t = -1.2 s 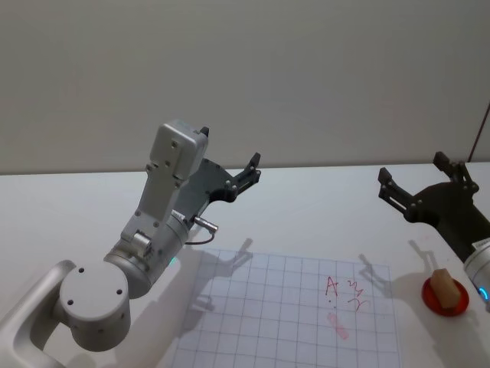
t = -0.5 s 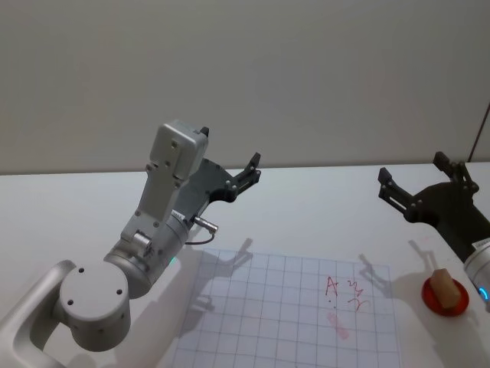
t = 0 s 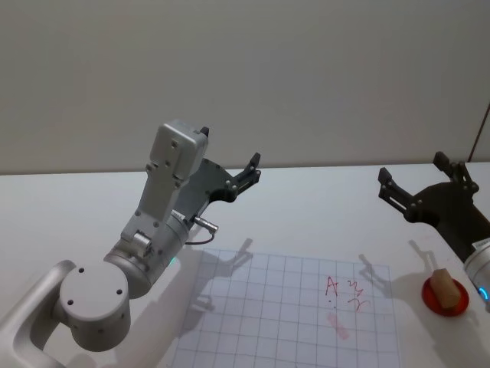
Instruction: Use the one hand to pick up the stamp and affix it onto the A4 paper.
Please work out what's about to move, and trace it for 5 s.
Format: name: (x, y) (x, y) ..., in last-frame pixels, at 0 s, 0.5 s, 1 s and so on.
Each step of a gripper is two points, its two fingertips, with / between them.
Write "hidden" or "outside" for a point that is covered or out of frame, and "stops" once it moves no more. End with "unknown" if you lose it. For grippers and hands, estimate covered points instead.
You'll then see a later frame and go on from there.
wooden block stamp: (445, 288) (445, 288) (445, 288) (445, 288) (445, 288) (445, 288) (445, 288) (445, 288) (445, 288) (445, 288) (437, 281)
robot's right gripper: (382, 176)/(434, 160) (382, 176)/(434, 160) (389, 182)/(441, 166) (429, 223)/(482, 208) (424, 253)/(473, 233) (420, 270)/(467, 249) (416, 277)/(462, 256) (421, 280)/(468, 260) (420, 289)/(466, 268) (425, 292)/(463, 275) (437, 289)/(454, 281)

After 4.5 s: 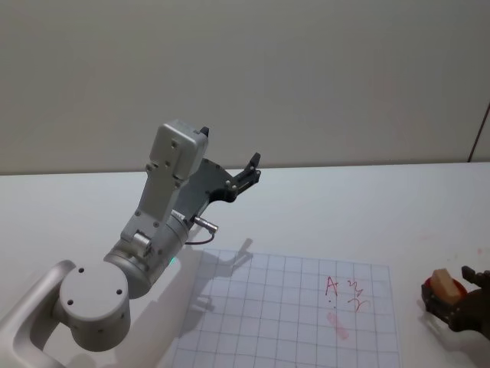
wooden block stamp: (445, 288) (437, 281) (430, 273) (419, 271) (394, 286) (370, 301) (361, 302) (351, 295) (375, 241) (420, 232) (445, 252)
gridded A4 paper with red marks: (289, 315) (289, 315) (289, 315) (289, 315) (289, 315) (289, 315) (282, 316) (273, 312) stops
robot's right gripper: (425, 292)/(463, 275) (437, 289)/(454, 281) (440, 287)/(450, 282) (411, 263)/(421, 257) (376, 264)/(385, 257) (367, 301)/(375, 293) (357, 316)/(364, 309) (346, 301)/(353, 293) (365, 236)/(373, 229) (420, 238)/(429, 232) (441, 256)/(451, 250)

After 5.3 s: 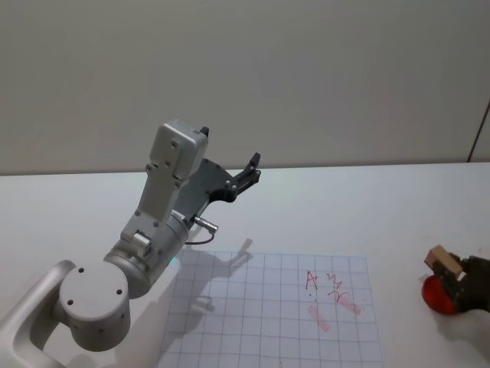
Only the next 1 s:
wooden block stamp: (443, 264) (446, 279) (447, 285)
robot's right gripper: (437, 269)/(447, 263) (439, 285)/(449, 279) (435, 290)/(454, 278)

